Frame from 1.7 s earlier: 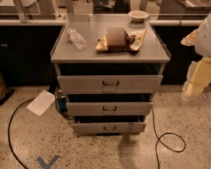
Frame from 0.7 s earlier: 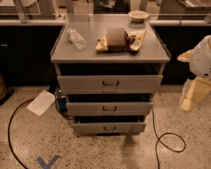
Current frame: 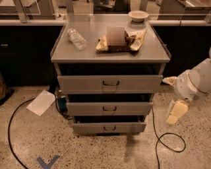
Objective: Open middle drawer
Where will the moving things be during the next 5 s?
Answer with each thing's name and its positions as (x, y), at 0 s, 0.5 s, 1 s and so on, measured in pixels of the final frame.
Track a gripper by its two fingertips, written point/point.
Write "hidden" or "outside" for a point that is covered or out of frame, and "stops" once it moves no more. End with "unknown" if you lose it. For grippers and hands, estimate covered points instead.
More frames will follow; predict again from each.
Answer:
robot gripper: (163, 80)/(169, 124) (156, 88)/(162, 129) (145, 95)/(149, 134) (134, 102)/(137, 138) (134, 103)/(133, 138) (136, 103)/(132, 138) (133, 105)/(130, 138) (130, 106)/(127, 137) (128, 104)/(126, 134) (125, 102)/(124, 131) (125, 100)/(124, 129)

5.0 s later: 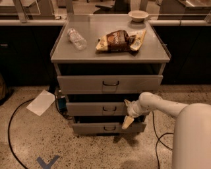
gray drawer with black handle: (109, 103) (109, 104) (109, 105) (109, 106) (109, 108) (110, 112) (110, 116) (110, 120) (110, 120) (110, 122) (110, 124)
robot gripper: (125, 100)/(124, 129) (125, 101)/(123, 129) (125, 102)/(123, 130) (125, 103)/(123, 132) (126, 106)/(124, 133) (127, 110)/(125, 138) (130, 117)/(128, 146) (133, 123)/(130, 153) (133, 124)/(130, 154) (135, 129)/(132, 160) (137, 133)/(135, 165)

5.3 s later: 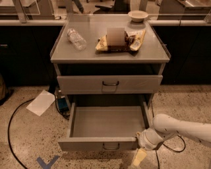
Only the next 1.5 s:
gray drawer with black handle: (110, 124) (111, 126) (111, 128) (111, 129)
robot gripper: (137, 134)/(134, 166) (136, 136)/(134, 168) (136, 140)/(134, 168) (136, 141)/(135, 168)

